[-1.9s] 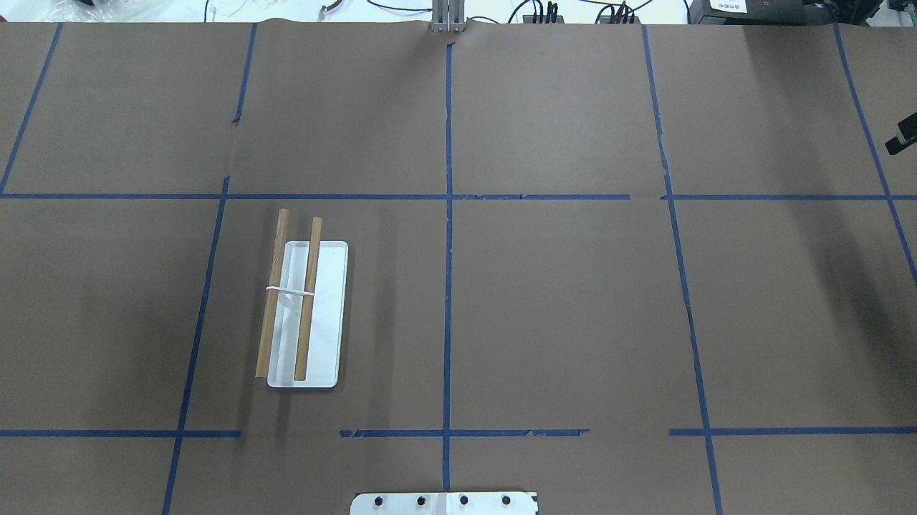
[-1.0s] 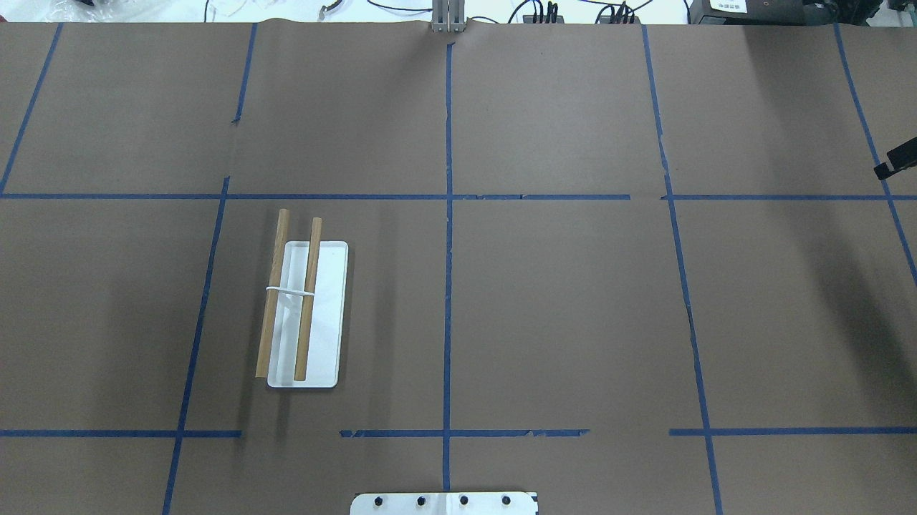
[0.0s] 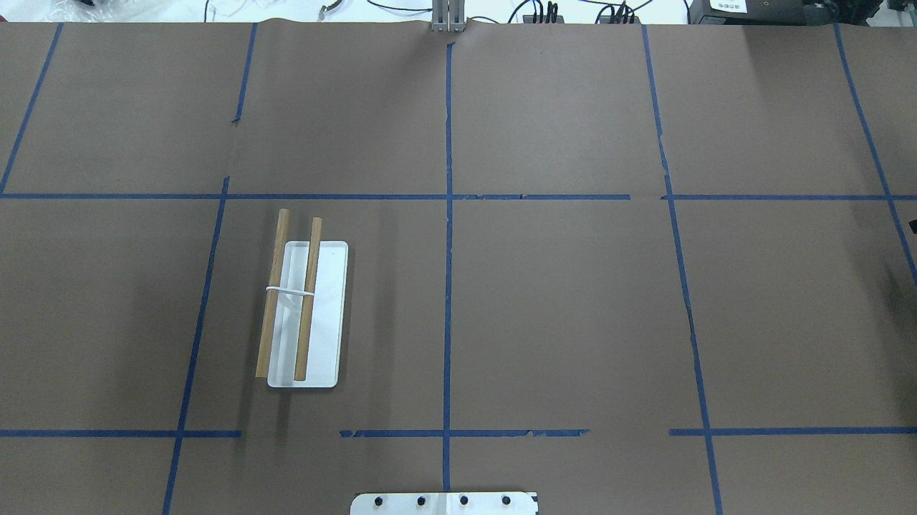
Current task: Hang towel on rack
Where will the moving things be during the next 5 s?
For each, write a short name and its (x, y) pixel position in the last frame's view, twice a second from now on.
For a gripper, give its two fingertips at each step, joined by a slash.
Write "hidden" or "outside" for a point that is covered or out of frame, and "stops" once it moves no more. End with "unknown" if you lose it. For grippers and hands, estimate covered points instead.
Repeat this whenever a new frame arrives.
purple towel: hidden hidden hidden hidden hidden (812, 211) (617, 208) (456, 224) (402, 231) (398, 239) (401, 239)
robot's left gripper: outside outside outside outside outside outside (142, 143)/(185, 117) (270, 168)/(315, 132) (316, 178)/(361, 136) (349, 192)/(394, 148) (361, 197)/(400, 159)
robot's right gripper: (916, 228)/outside outside outside outside outside (826, 190)/(827, 191) (586, 186)/(587, 186) (452, 194)/(454, 194) (400, 205)/(402, 205) (390, 211)/(391, 211) (389, 211)/(391, 211)

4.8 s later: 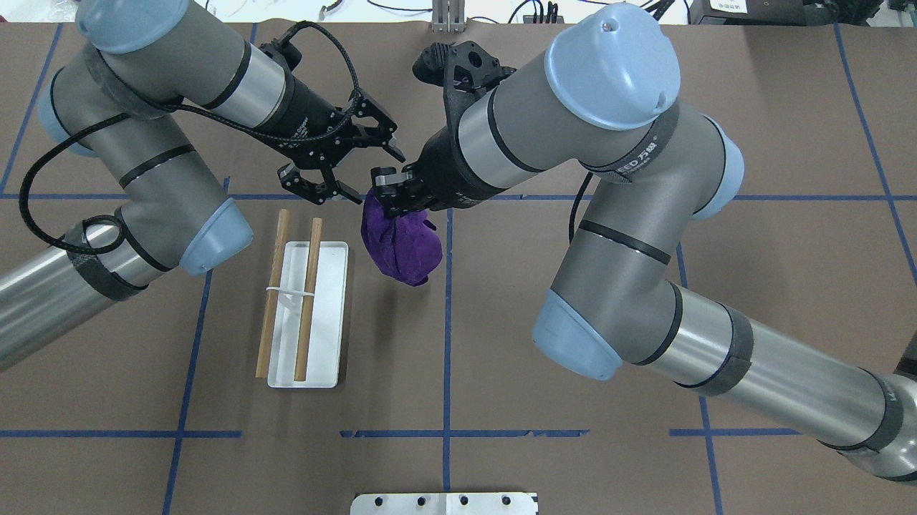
purple towel: (401, 239) (401, 240) (403, 239) (403, 239) (405, 247) (389, 263) (339, 273) (293, 269) (280, 269) (272, 270) (304, 273)
robot's left gripper: (358, 198)/(400, 158) (369, 195)/(399, 167) (381, 187)/(388, 181) (376, 189)/(377, 188) (373, 189)/(374, 189) (363, 193)/(364, 193) (278, 220)/(279, 219) (178, 238)/(178, 238) (164, 243)/(165, 243) (148, 254)/(149, 253) (137, 259)/(148, 258)
robot's right gripper: (389, 211)/(391, 211) (389, 211)/(391, 211) (390, 210)/(392, 210) (392, 208)/(394, 208) (395, 210)/(411, 210) (410, 200)/(470, 201) (502, 191)/(558, 194) (546, 186)/(600, 185) (553, 181)/(607, 180) stops

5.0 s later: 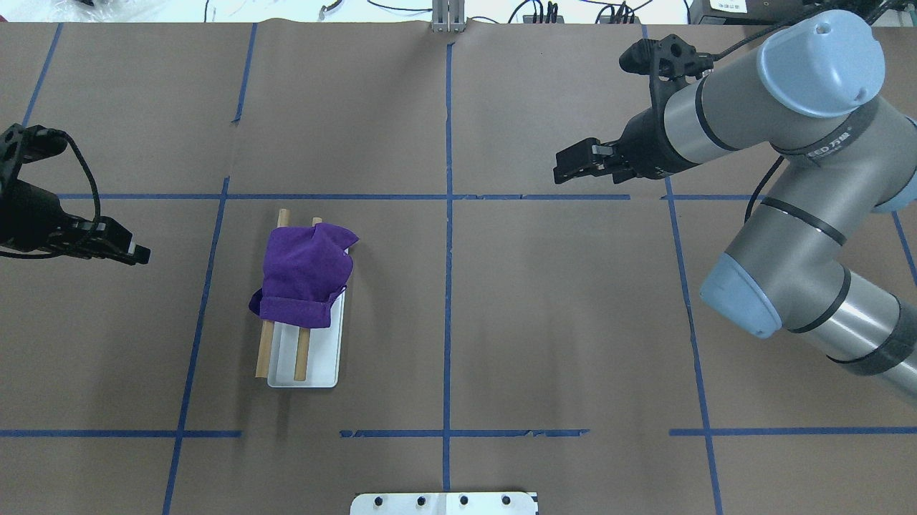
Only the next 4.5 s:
robot's left gripper: (138, 259)/(148, 258) (91, 237)/(129, 235) outside outside outside outside outside outside outside outside
robot's right gripper: (558, 177)/(612, 177) (613, 171)/(667, 175) (772, 152)/(831, 142) outside outside outside outside outside outside outside

